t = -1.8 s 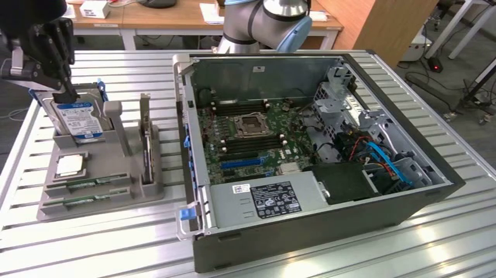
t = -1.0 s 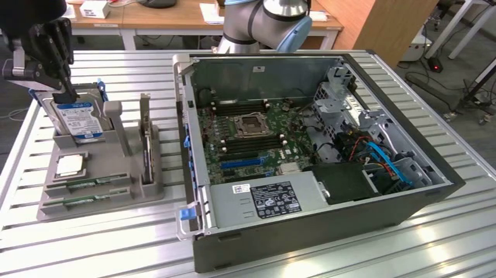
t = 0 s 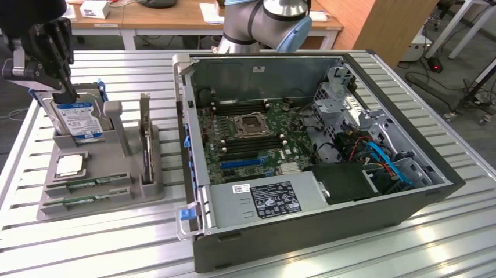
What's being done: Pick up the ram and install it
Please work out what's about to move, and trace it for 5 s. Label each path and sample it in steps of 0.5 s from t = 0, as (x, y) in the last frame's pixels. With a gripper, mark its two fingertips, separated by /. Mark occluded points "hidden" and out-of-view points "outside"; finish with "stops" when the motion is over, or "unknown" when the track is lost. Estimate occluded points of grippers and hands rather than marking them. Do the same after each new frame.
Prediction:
gripper: (68, 100)/(68, 100) (69, 100)/(69, 100) (68, 100)/(68, 100) (69, 100)/(69, 100) (69, 100)/(69, 100) (69, 101)/(69, 101) (71, 104)/(71, 104) (72, 108)/(72, 108) (72, 108)/(72, 108) (73, 107)/(71, 110) (74, 103)/(69, 115)

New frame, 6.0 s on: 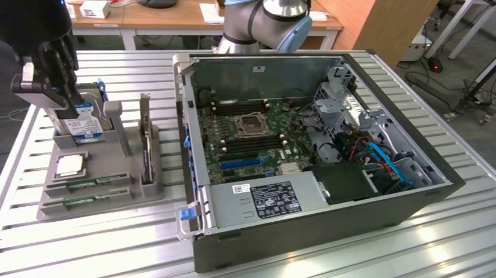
gripper: (74, 104)/(70, 116) (75, 107)/(72, 119) (77, 111)/(73, 123) (77, 112)/(74, 124) (74, 113)/(70, 125) (73, 114)/(69, 126) (71, 118)/(67, 131) (71, 119)/(67, 131) (72, 120)/(68, 133) (73, 123)/(69, 136) (75, 127)/(71, 139)

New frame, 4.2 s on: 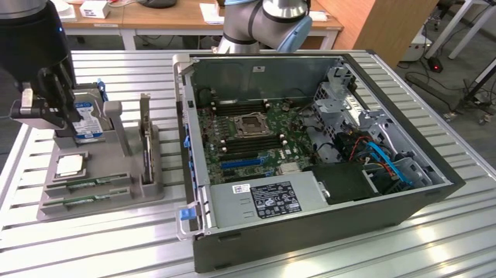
gripper: (72, 121)/(68, 134) (74, 125)/(70, 137) (75, 128)/(71, 141) (77, 131)/(73, 144) (78, 134)/(74, 147) (79, 137)/(75, 150) (80, 140)/(77, 153) (82, 144)/(78, 156) (83, 147)/(80, 160) (85, 151)/(82, 163) (86, 153)/(83, 166)

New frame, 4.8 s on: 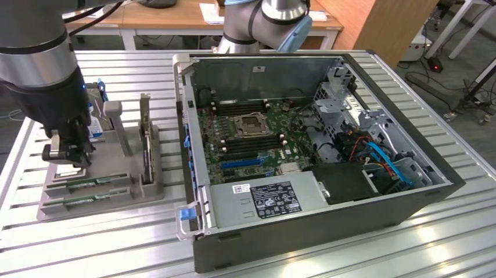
gripper: (86, 152)/(83, 165) (86, 154)/(84, 167) (87, 157)/(84, 169) (88, 158)/(85, 171) (88, 159)/(85, 171) (88, 159)/(85, 171) (88, 159)/(85, 171) (87, 161)/(85, 173) (87, 164)/(85, 176) stops

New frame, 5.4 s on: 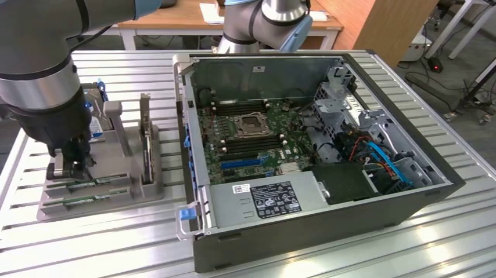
gripper: (86, 167)/(84, 180) (87, 169)/(85, 182) (88, 170)/(86, 183) (88, 172)/(85, 185) (88, 174)/(86, 186) (90, 176)/(87, 189) (91, 178)/(89, 191) (91, 179)/(88, 192) (91, 180)/(89, 193) (92, 183)/(90, 196) (93, 185)/(91, 198)

